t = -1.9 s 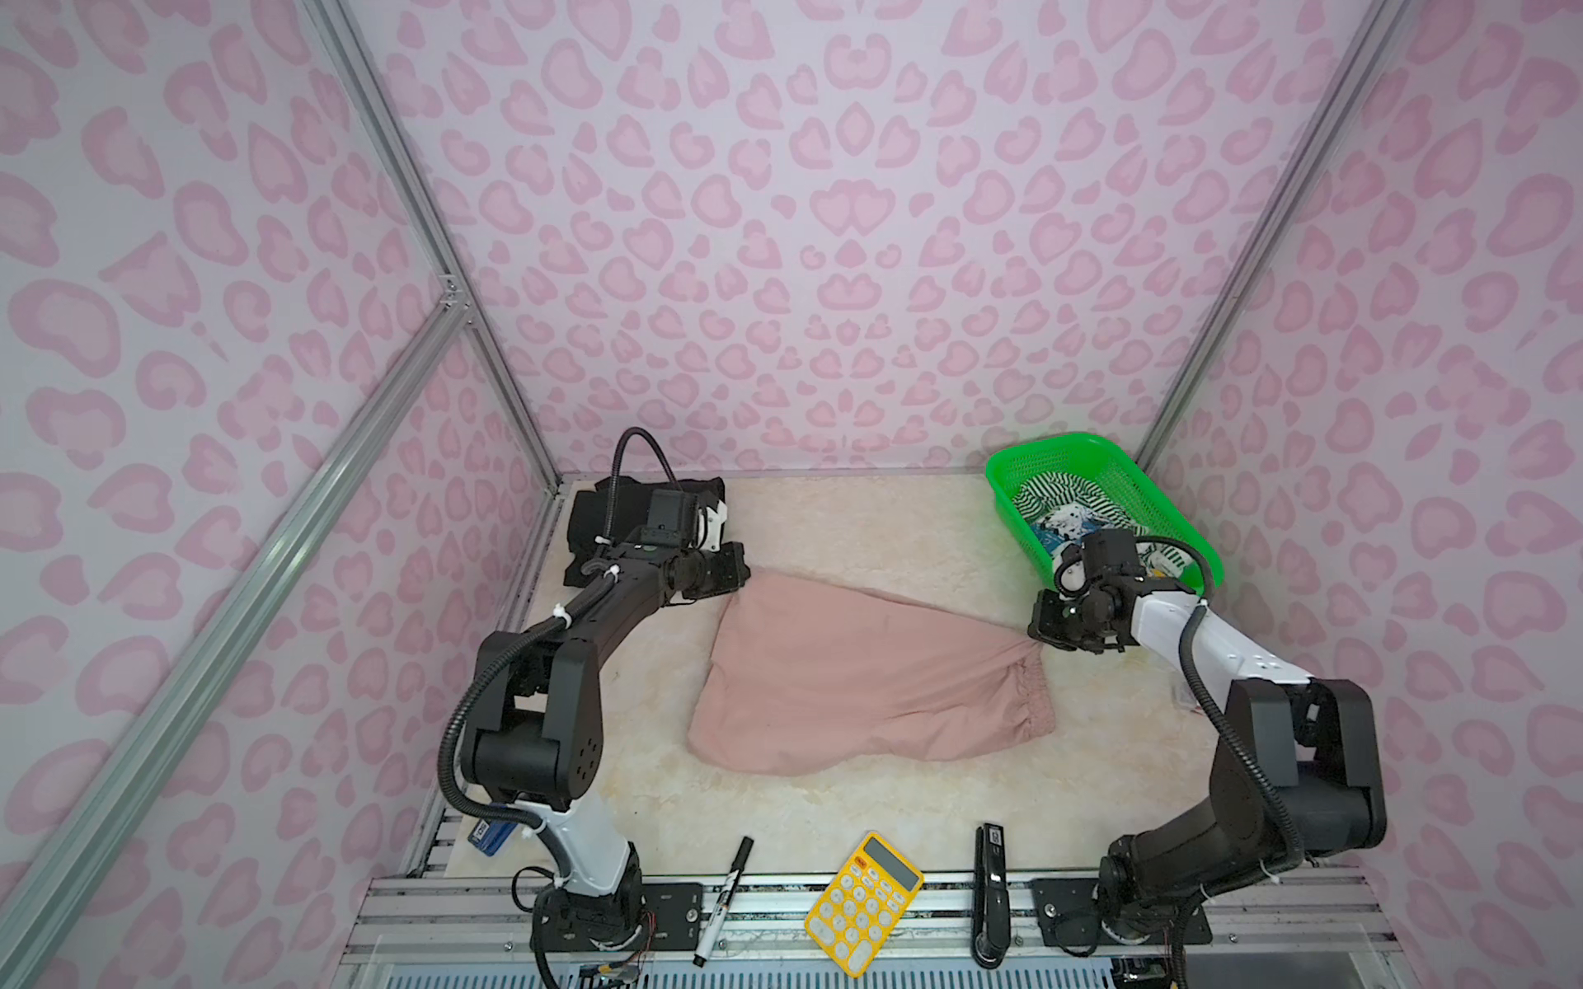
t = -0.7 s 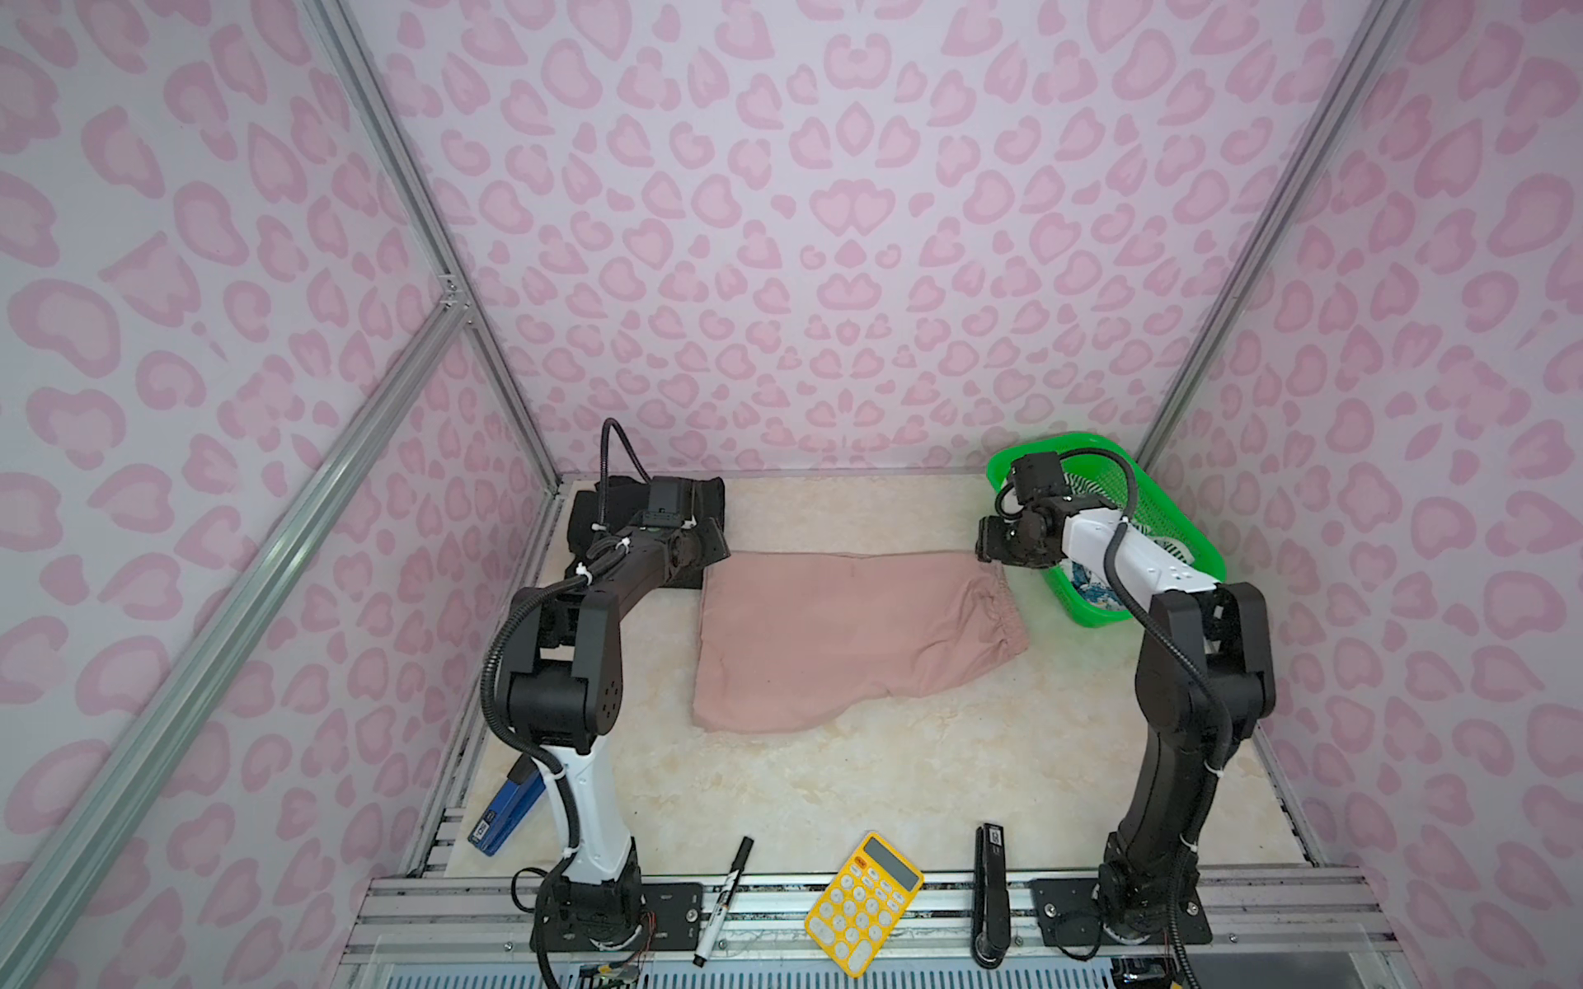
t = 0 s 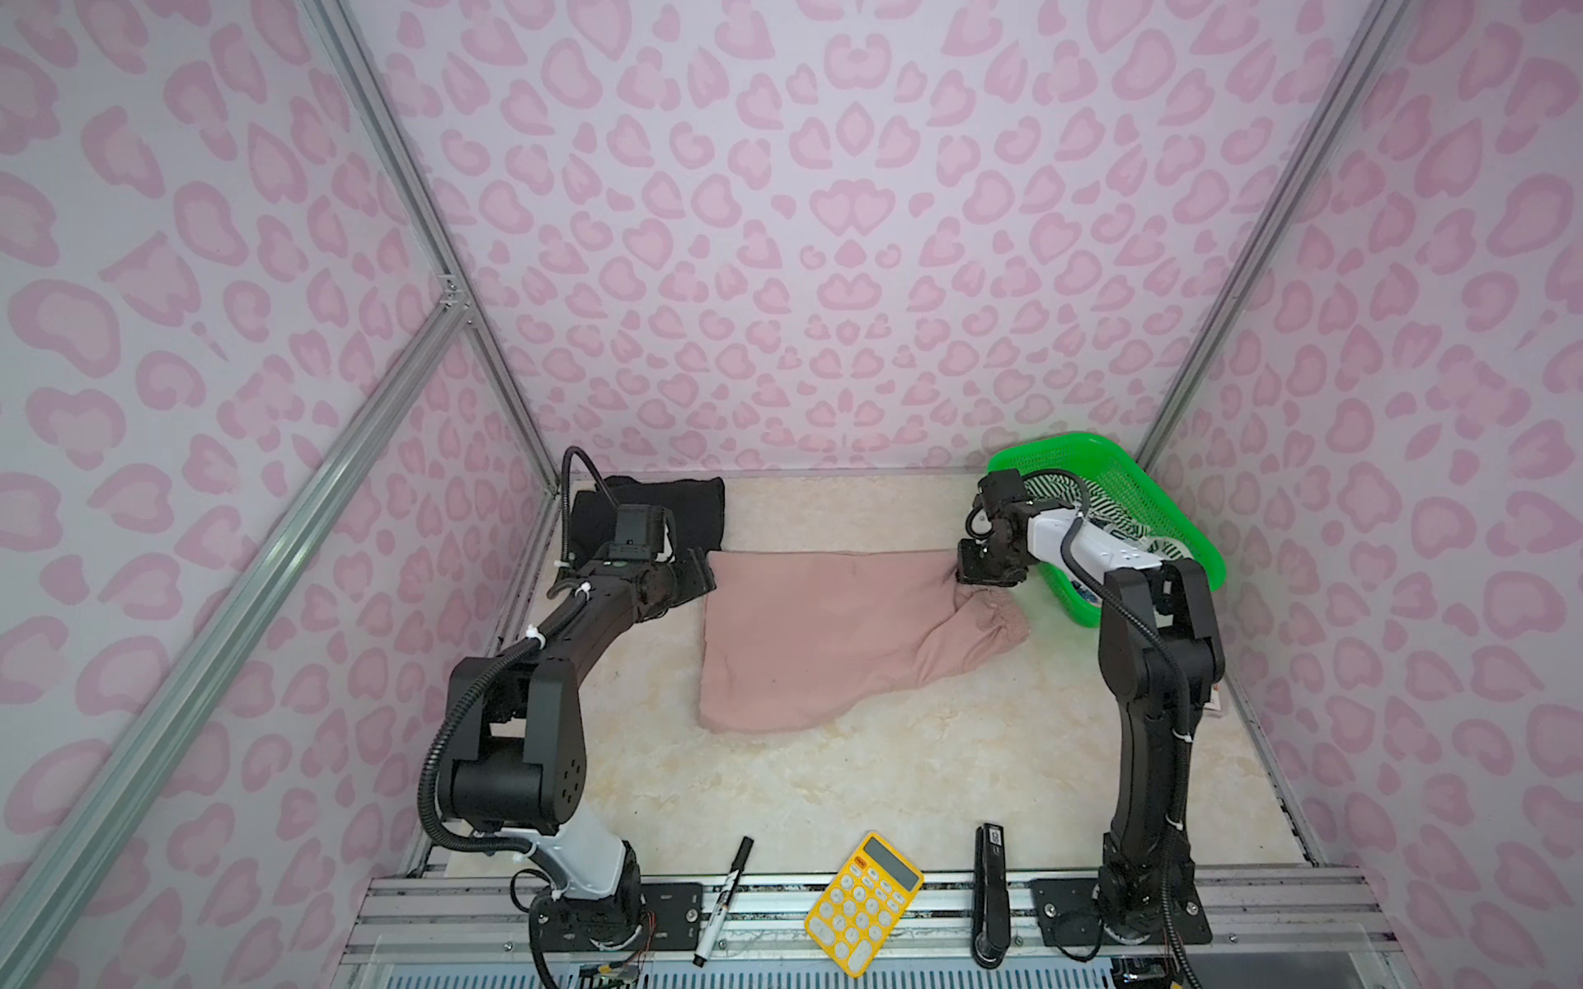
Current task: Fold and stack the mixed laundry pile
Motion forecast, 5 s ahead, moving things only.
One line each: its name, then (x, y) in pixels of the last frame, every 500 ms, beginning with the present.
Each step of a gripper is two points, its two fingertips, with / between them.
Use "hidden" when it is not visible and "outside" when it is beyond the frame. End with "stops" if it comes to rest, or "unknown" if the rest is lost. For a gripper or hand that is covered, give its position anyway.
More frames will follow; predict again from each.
pink shorts: (846, 635) (846, 637) (846, 637) (848, 630) (873, 631) (894, 644) (894, 645) (888, 638) (865, 635) (854, 631) (852, 628)
robot's left gripper: (676, 589)/(711, 573) (704, 634)/(741, 621) (784, 616)/(814, 614) (783, 632)/(811, 629) (808, 630)/(835, 630) (864, 639)/(888, 637) (919, 658)/(936, 656) (892, 644)/(908, 641) (885, 620)/(904, 621) (942, 673)/(953, 674) (930, 693)/(941, 693)
robot's right gripper: (959, 577)/(983, 579) (973, 580)/(1021, 578) (994, 646)/(1042, 654) (989, 632)/(1004, 636) (1022, 608)/(1026, 608) (1047, 616)/(1050, 616) (1038, 670)/(1041, 670) (1049, 679)/(1083, 695) (1019, 684)/(1053, 708) (1006, 680)/(1031, 701) (972, 671)/(998, 693)

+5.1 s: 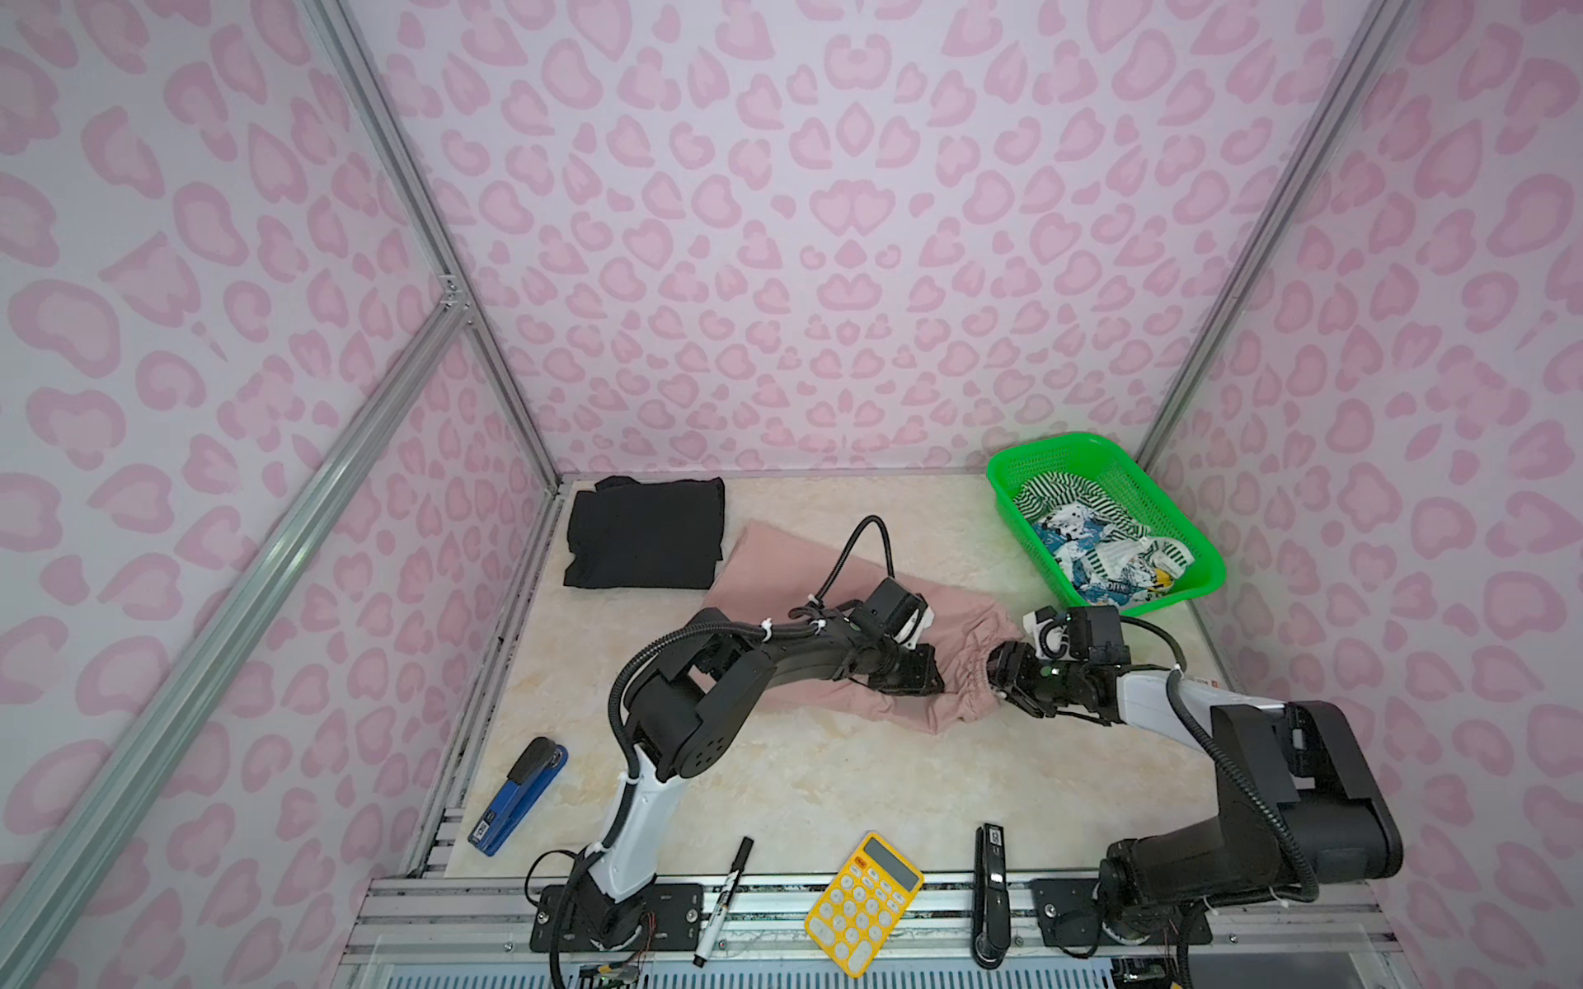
pink shorts: (853, 628) (860, 627) (873, 629) (913, 642) (922, 662) (902, 662) (882, 661) (872, 664) (861, 667) (856, 668) (847, 670)
robot's left gripper: (932, 691)/(943, 691) (936, 690)/(945, 690) (916, 661)/(929, 660) (915, 669)/(922, 669) (961, 685)/(968, 686) (866, 648)/(872, 647) (841, 686)/(844, 686) (818, 683)/(821, 683) (786, 671)/(788, 670) (780, 638)/(781, 637) (756, 642)/(767, 638)
robot's right gripper: (970, 669)/(992, 687) (973, 670)/(990, 686) (1010, 653)/(1013, 654) (1045, 639)/(1048, 640) (1027, 612)/(1030, 613) (997, 604)/(1000, 604) (942, 601)/(945, 602) (869, 620)/(872, 620) (844, 634)/(858, 631) (829, 624)/(847, 620) (806, 656)/(815, 654)

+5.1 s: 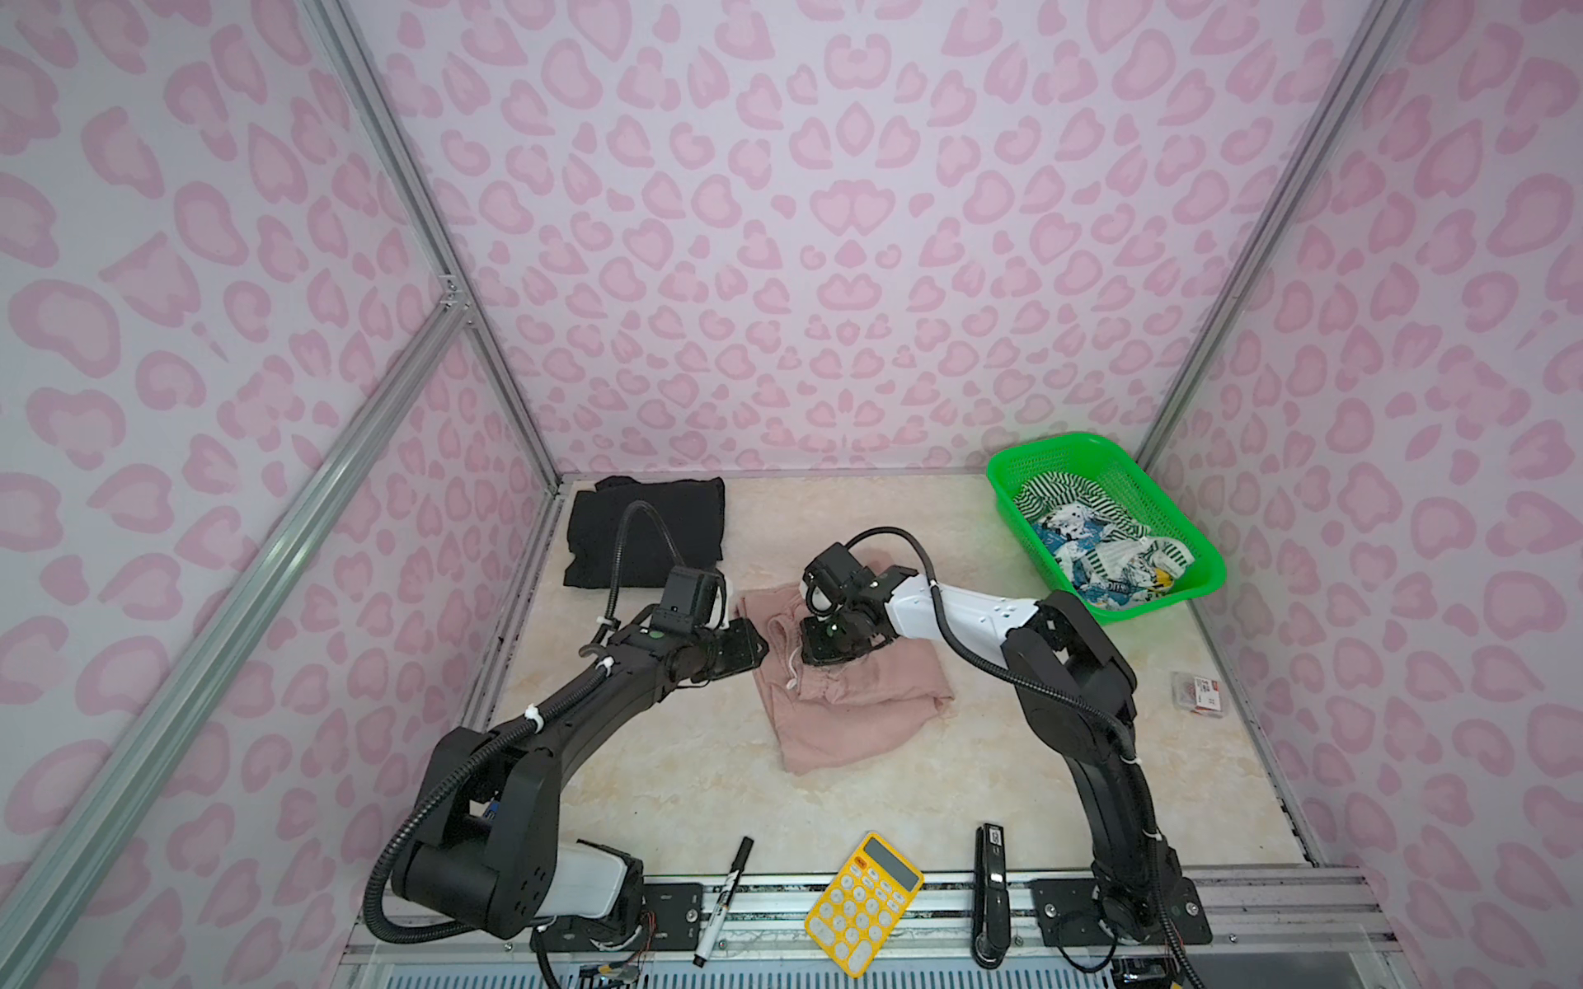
pink shorts: (846, 670) (853, 670) (854, 663) (856, 661) (860, 662) (861, 665) (873, 660) (836, 584) (725, 519) (684, 512) (664, 520)
robot's left gripper: (750, 653)/(768, 647) (753, 680)/(790, 669) (820, 588)/(842, 584) (804, 545)/(838, 540) (738, 700)/(792, 682) (778, 713)/(820, 696) (802, 679)/(807, 677) (787, 535)/(789, 535) (688, 470)/(690, 470) (651, 449)/(653, 449) (561, 514)/(590, 510)
robot's right gripper: (804, 659)/(814, 657) (865, 613)/(890, 611) (910, 708)/(920, 707) (865, 650)/(890, 648) (924, 647)/(961, 644) (927, 680)/(957, 682) (936, 680)/(966, 683) (962, 643)/(999, 646) (982, 648)/(1021, 651) (979, 638)/(1017, 643) (979, 631)/(1017, 634)

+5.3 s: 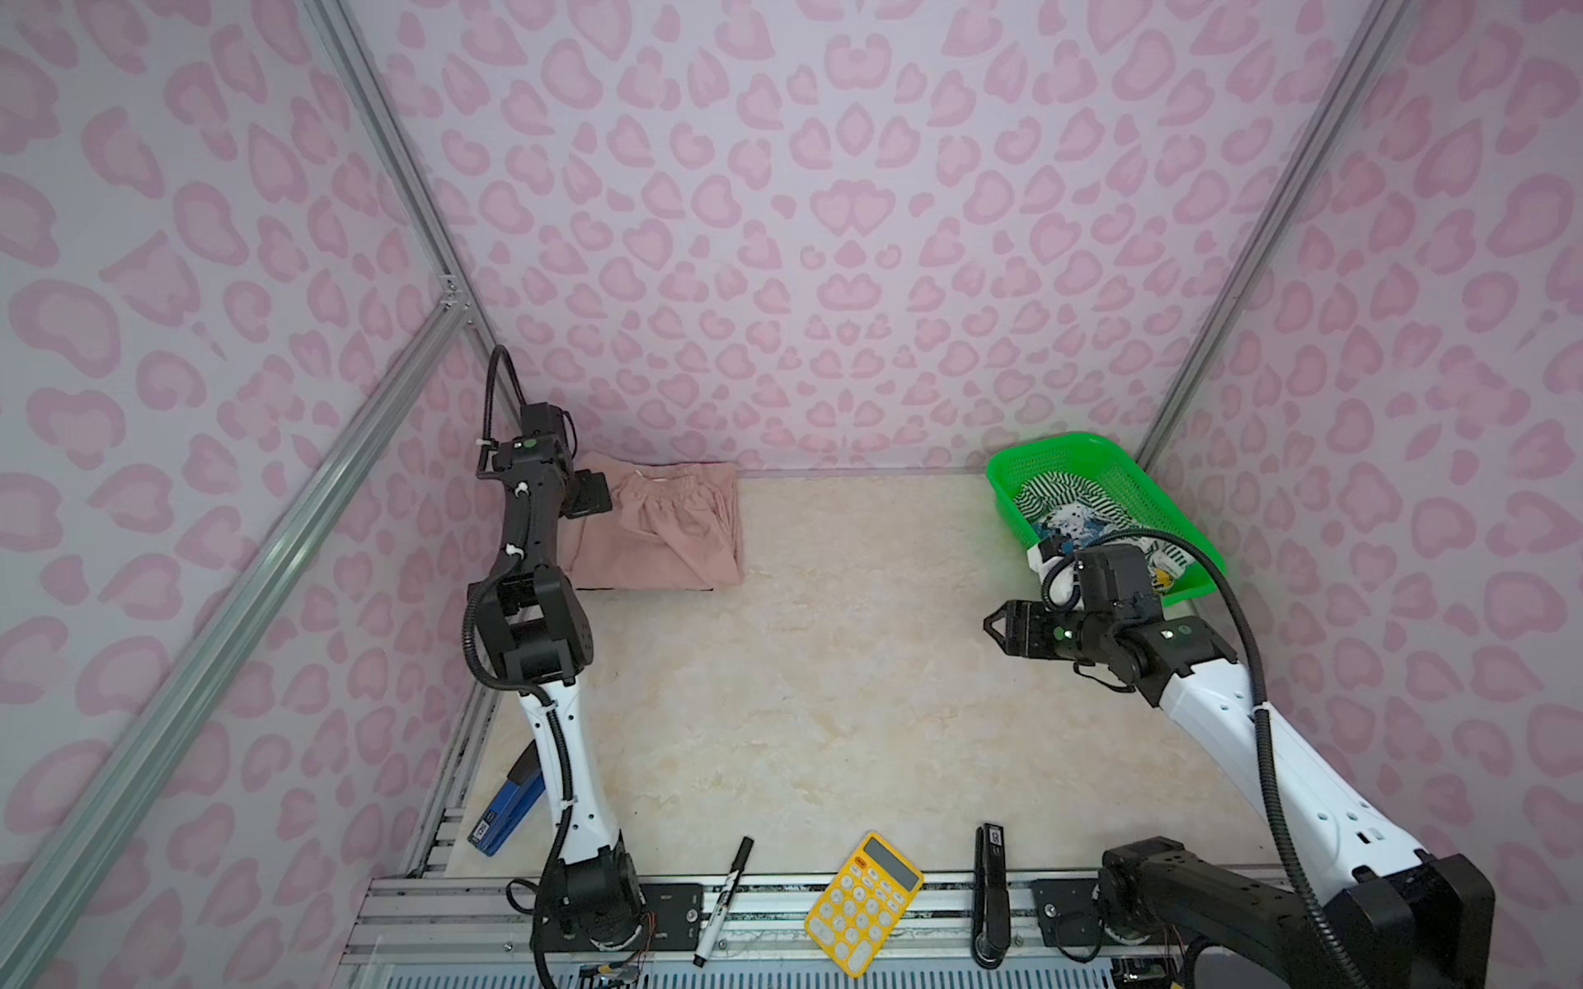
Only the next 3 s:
robot's left gripper: (544, 517)/(598, 505) (625, 599)/(678, 585) (596, 574)/(658, 558) (615, 634)/(675, 622) (610, 612)/(670, 603) (593, 616)/(653, 604) (593, 612)/(653, 600)
robot's right gripper: (986, 623)/(1025, 626) (1062, 560)/(1106, 573) (1063, 545)/(1102, 559) (1057, 602)/(1104, 608) (1056, 624)/(1111, 631) (1048, 599)/(1109, 607) (1043, 596)/(1105, 602)

